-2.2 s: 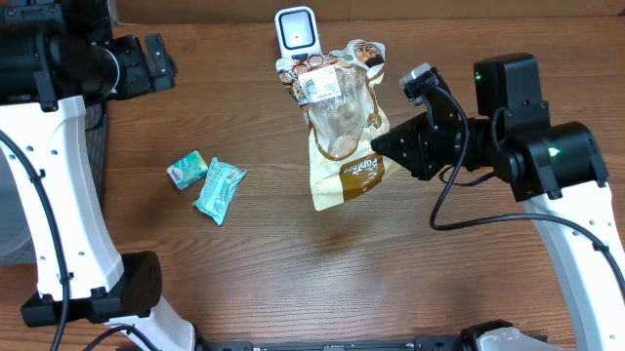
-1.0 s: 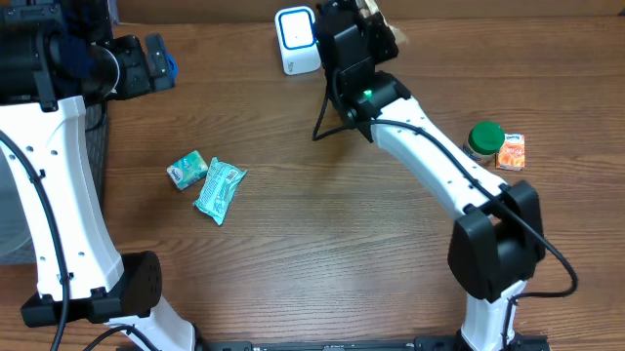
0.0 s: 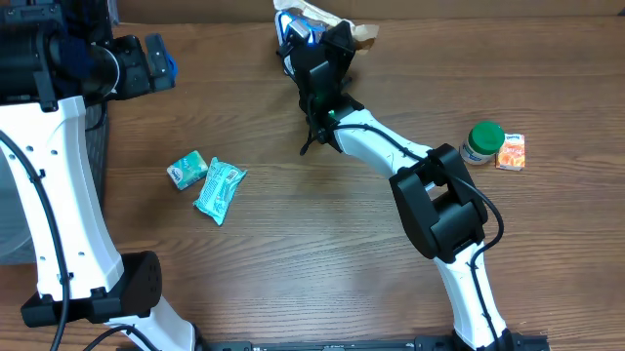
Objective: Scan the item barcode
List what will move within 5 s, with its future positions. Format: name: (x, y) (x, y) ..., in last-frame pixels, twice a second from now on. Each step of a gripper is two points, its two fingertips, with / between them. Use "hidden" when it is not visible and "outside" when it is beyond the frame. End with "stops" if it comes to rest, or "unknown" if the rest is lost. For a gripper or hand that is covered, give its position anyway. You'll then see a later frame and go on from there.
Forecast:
beige and brown snack pouch: (326, 20) (332, 14) (348, 11) (359, 44) (494, 70) (554, 133) (543, 148) (554, 152) stops
robot's right gripper: (343, 29)/(344, 26) (341, 24)/(342, 21) (348, 16)/(349, 13) (401, 67)/(406, 64) (516, 104)/(521, 106) (558, 150)/(561, 156) (547, 139)/(560, 163) (409, 94)/(444, 110) (260, 140)/(287, 137) (223, 178)/(246, 175) (213, 201)/(236, 198)

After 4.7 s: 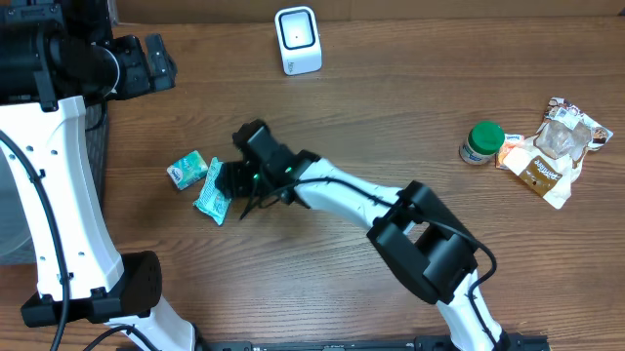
long teal wipes packet: (220, 190) (219, 190) (220, 192) (273, 196) (298, 199) (298, 199) (297, 197) (297, 194) (295, 194) (291, 196) (289, 196)
robot's right gripper: (219, 185)/(241, 182) (215, 200)/(238, 199) (232, 203)/(233, 203) (304, 205)/(314, 197) (284, 182)/(296, 170) (278, 204)/(294, 199) (295, 217)/(310, 213) (305, 208)/(321, 203) (331, 163)/(355, 158) (303, 190)/(323, 185) (306, 195)/(307, 195)

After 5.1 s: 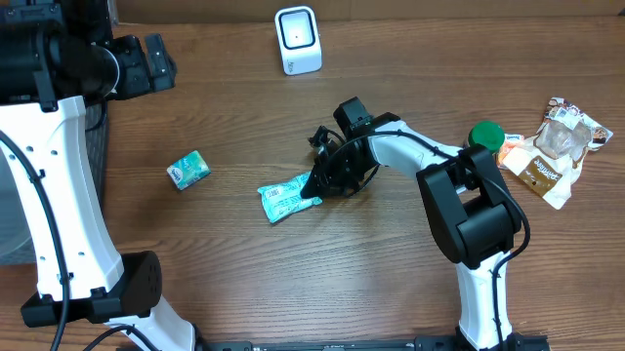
long teal wipes packet: (289, 196) (310, 151) (339, 132) (333, 88) hidden (300, 14) (301, 19) (310, 15) (374, 69) (452, 135) (475, 172)
robot's right gripper: (306, 195)/(307, 195) (323, 159)/(324, 159) (360, 141)/(361, 140) (345, 119)/(347, 119) outside (309, 9)/(309, 8) (308, 15)/(309, 14) (319, 20)/(320, 18) (394, 69)/(396, 67) (465, 138)/(467, 137) (478, 160)/(512, 165)

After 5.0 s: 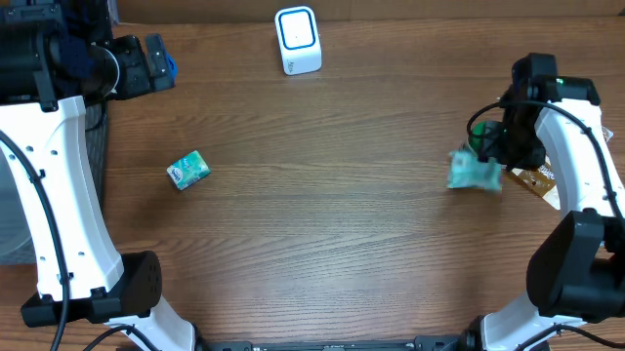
robot's right gripper: (478, 160)/(512, 165) (407, 128)/(448, 138) (281, 127)/(313, 114) (238, 139)/(270, 128) (208, 145)/(238, 132) (180, 121)/(217, 103) (171, 151)/(202, 133) (174, 148)/(203, 130) (190, 166)/(215, 151) (195, 164)/(212, 154) (208, 166)/(210, 164)

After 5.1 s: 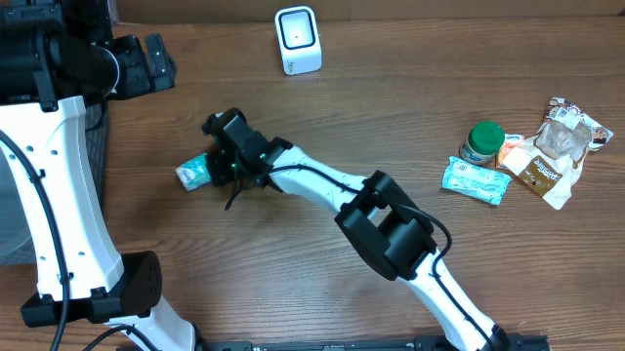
small teal tissue pack: (196, 172) (254, 169) (311, 166) (346, 164) (346, 165) (347, 167) (338, 152) (332, 115) (330, 107) (318, 111) (310, 114)
robot's right gripper: (214, 165)/(215, 165) (326, 131)/(326, 131) (355, 165)/(371, 171) (346, 152)/(369, 148) (359, 156)/(374, 153) (357, 169)/(363, 168) (343, 177)/(344, 177) (346, 126)/(346, 126) (350, 116)/(350, 116) (353, 108)/(353, 108) (326, 113)/(326, 113)

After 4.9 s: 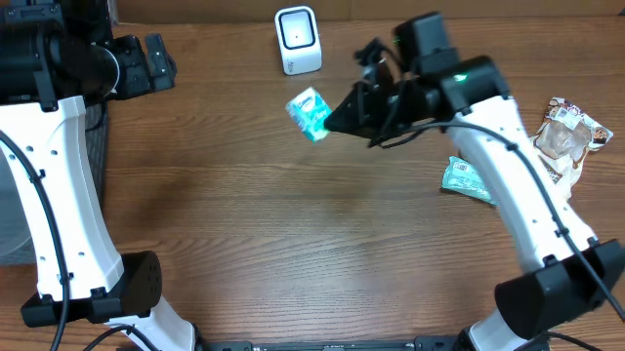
small teal tissue pack: (310, 114) hidden hidden (294, 26) (295, 24) (296, 22) (334, 13) (505, 64) (502, 128) (499, 138) (496, 144)
robot's right gripper: (327, 129)/(327, 129) outside outside (307, 32)/(307, 32) (308, 25)/(308, 25) (315, 35)/(315, 35) (377, 37)/(377, 37) (528, 110)/(528, 110) (509, 143)/(509, 143) (490, 131)/(512, 150) (472, 118)/(504, 131)

